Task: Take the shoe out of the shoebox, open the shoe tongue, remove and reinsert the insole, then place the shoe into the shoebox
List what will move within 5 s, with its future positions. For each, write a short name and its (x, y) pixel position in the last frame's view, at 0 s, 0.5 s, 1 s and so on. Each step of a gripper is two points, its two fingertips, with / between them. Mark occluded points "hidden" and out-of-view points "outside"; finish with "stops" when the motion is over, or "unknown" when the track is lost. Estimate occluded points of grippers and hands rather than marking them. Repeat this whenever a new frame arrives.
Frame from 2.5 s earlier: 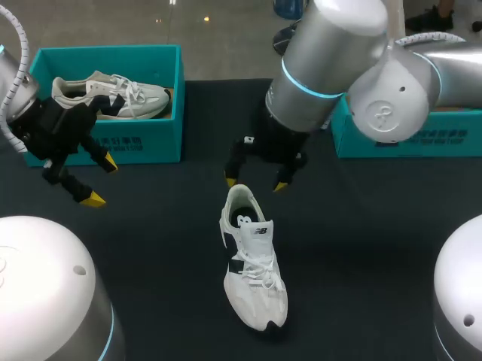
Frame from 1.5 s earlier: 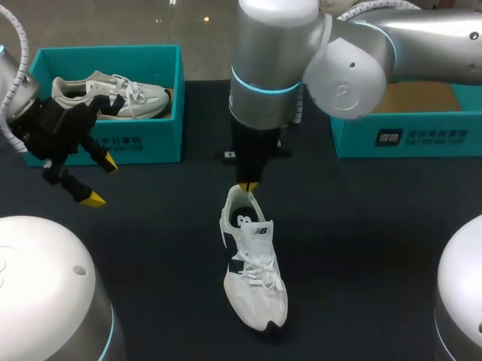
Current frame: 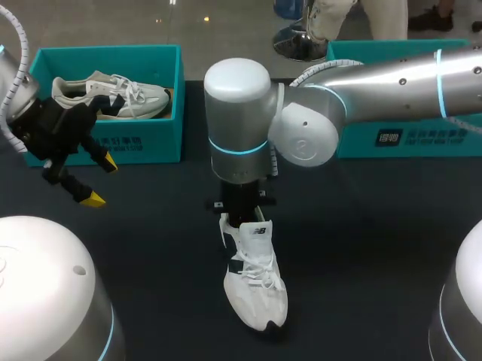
robot's right gripper: (239, 235)/(239, 235) (239, 237)/(239, 237) (244, 224)/(244, 224) (250, 217)/(250, 217) (251, 228)/(251, 228) (250, 239)/(250, 239) (251, 241)/(251, 241) (249, 240)/(255, 240) (235, 241)/(266, 240) (227, 238)/(268, 236) (228, 229)/(269, 226)

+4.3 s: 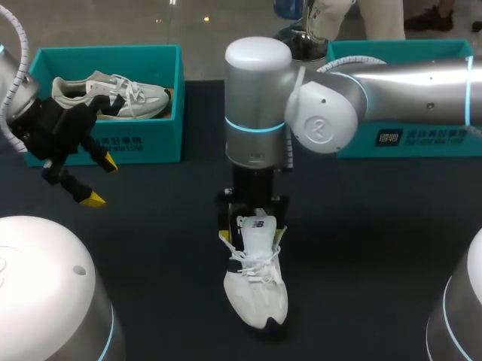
robot's right gripper: (229, 240)/(269, 239) (227, 234)/(268, 231) (232, 216)/(274, 212) (236, 209)/(281, 205) (244, 233)/(265, 232) (255, 244)/(255, 244) (251, 242)/(251, 242) (245, 239)/(245, 239) (236, 226)/(242, 223) (221, 235)/(252, 214) (223, 242)/(245, 210)

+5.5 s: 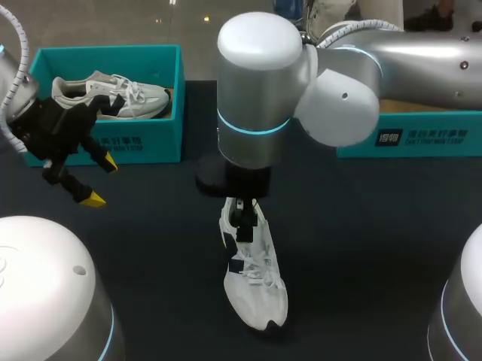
white sneaker: (254, 262) (254, 262) (254, 262) (254, 262) (254, 262) (254, 262) (254, 262) (255, 261) (258, 259) (262, 244) (287, 185)
robot's right gripper: (243, 242)/(245, 205) (250, 239)/(240, 202) (243, 210)/(231, 176) (246, 196)/(235, 163) (245, 199)/(235, 167) (247, 210)/(240, 180) (245, 212)/(238, 183) (240, 207)/(237, 191) (236, 205)/(236, 202) (244, 189)/(243, 185) (271, 123)/(270, 119)

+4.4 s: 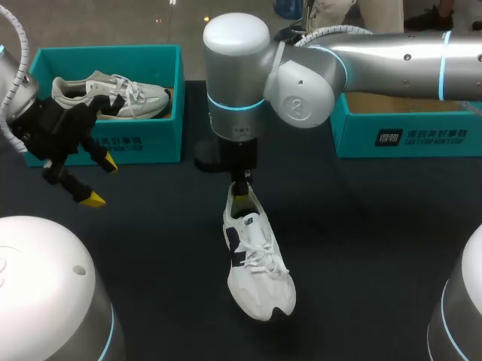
white sneaker: (257, 256) (282, 197) (287, 162) (283, 155) (302, 143) (339, 125) (383, 110) (398, 104) (418, 96) (444, 89) (458, 84)
robot's right gripper: (240, 198)/(239, 194) (265, 137)/(265, 133) (269, 91)/(268, 87) (266, 88)/(265, 84) (271, 85)/(270, 81) (323, 65)/(323, 61) (383, 58)/(383, 54) (390, 54)/(390, 51) (409, 48)/(409, 45) (450, 41)/(450, 38) (467, 41)/(468, 38)

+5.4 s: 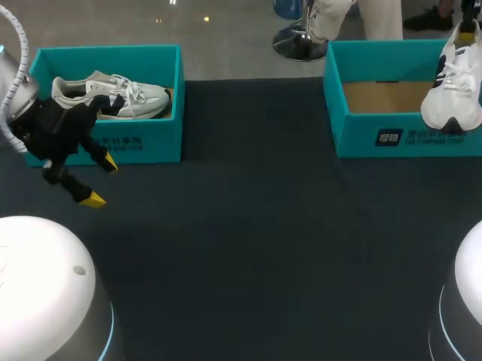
white sneaker: (457, 81) (437, 80) (428, 74) (420, 69) (421, 67) (422, 67) (422, 73) (421, 80) (424, 86) (422, 92) (421, 102)
robot's right gripper: (466, 40)/(467, 37) (467, 43)/(469, 40) (468, 46)/(472, 45) (475, 48)/(480, 47) outside (480, 50)/outside (480, 58)/outside (480, 70)/outside outside (480, 84)/outside (478, 96)/(480, 96)

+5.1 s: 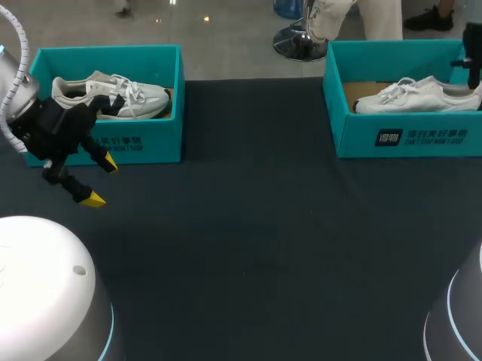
white sneaker: (421, 104) (418, 111) (416, 115) stops
robot's left gripper: (111, 173)/(101, 203) (111, 173)/(101, 203) (111, 173)/(101, 203) (111, 173)/(101, 203) (111, 173)/(101, 203) (106, 160)/(94, 193) (66, 121)/(43, 153) (58, 100)/(30, 128) (59, 99)/(30, 126) (54, 100)/(18, 119) (50, 95)/(13, 100)
robot's right gripper: (478, 99)/(480, 98) (472, 107)/(476, 107) (466, 111)/(478, 110) (466, 89)/outside (459, 75)/outside stops

